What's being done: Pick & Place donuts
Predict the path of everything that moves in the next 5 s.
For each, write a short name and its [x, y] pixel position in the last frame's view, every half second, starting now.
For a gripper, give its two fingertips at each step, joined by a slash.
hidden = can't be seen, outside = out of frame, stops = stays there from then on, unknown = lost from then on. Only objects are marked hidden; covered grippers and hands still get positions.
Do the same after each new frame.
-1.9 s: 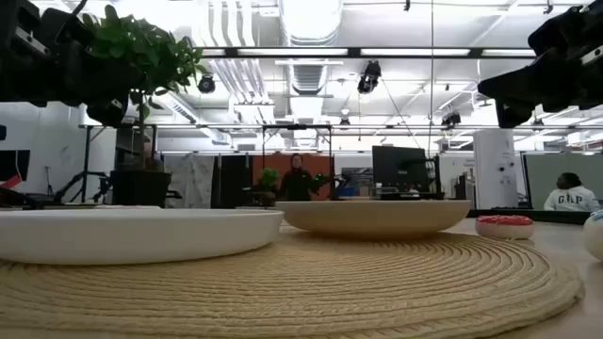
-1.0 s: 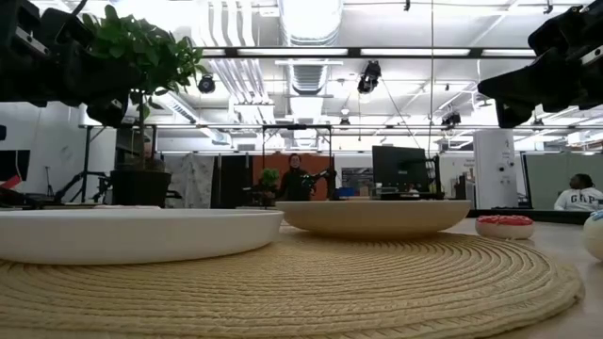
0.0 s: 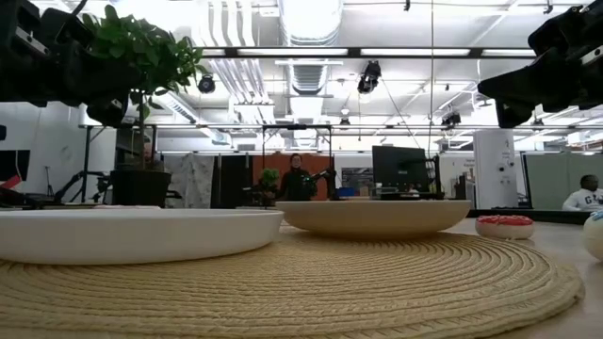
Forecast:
robot's right gripper: [479, 88]/[479, 88] [479, 88]/[479, 88] [479, 88]/[479, 88] [479, 88]/[479, 88] [479, 87]/[479, 87] [477, 71]/[477, 71] [485, 10]/[485, 10] outside outside outside outside

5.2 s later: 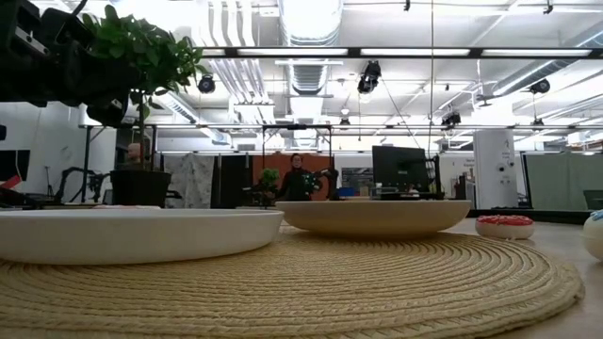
robot's right gripper: outside outside outside outside outside outside outside [550, 4]/[550, 4] outside outside outside

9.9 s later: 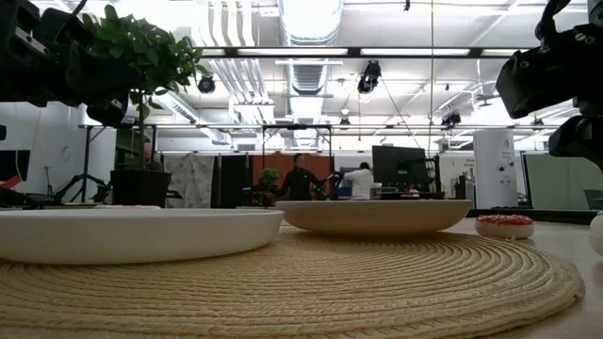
blue frosted donut: [601, 234] [601, 234] [601, 234] [597, 192] [506, 144] [415, 96] [378, 132] [364, 173] [370, 186] [381, 193] [381, 193]
robot's right gripper: outside outside outside outside [514, 129]/[507, 139] [409, 105]/[407, 113] [375, 136]/[377, 141] [364, 172]/[365, 174] [370, 185]/[371, 186] [378, 194]/[378, 195] [379, 195]/[378, 195]

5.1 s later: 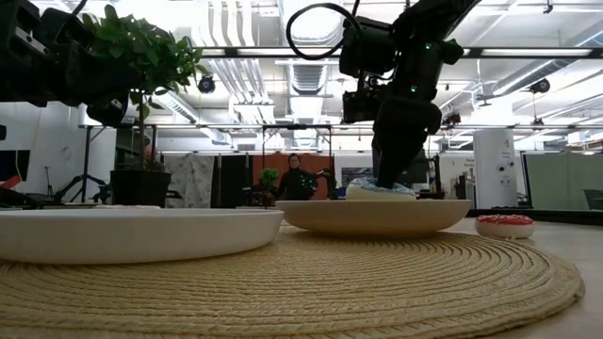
blue frosted donut: [381, 193] [382, 194] [382, 194] [380, 197] [379, 199] [379, 199] [379, 199] [379, 199] [383, 199] [394, 200] [402, 200]
robot's right gripper: [379, 195]/[378, 196] [379, 196]/[378, 196] [379, 196]/[377, 196] [378, 195]/[376, 196] [376, 194]/[373, 195] [377, 194]/[372, 195] [380, 196]/[375, 197] [381, 195]/[376, 197] [387, 193]/[380, 197] [403, 193]/[390, 199] [413, 193]/[397, 199]

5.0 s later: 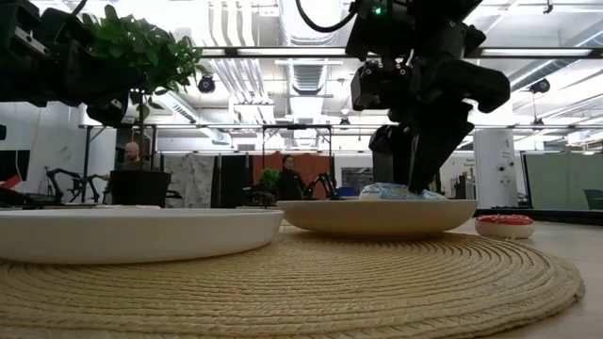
robot's right gripper: [413, 193]/[397, 199] [412, 193]/[396, 199] [412, 193]/[395, 199] [412, 192]/[394, 200] [394, 151]/[375, 165] [352, 115]/[343, 126] [340, 124]/[332, 129] [336, 121]/[332, 128] [340, 116]/[337, 124] [380, 108]/[372, 118] [431, 117]/[422, 126]

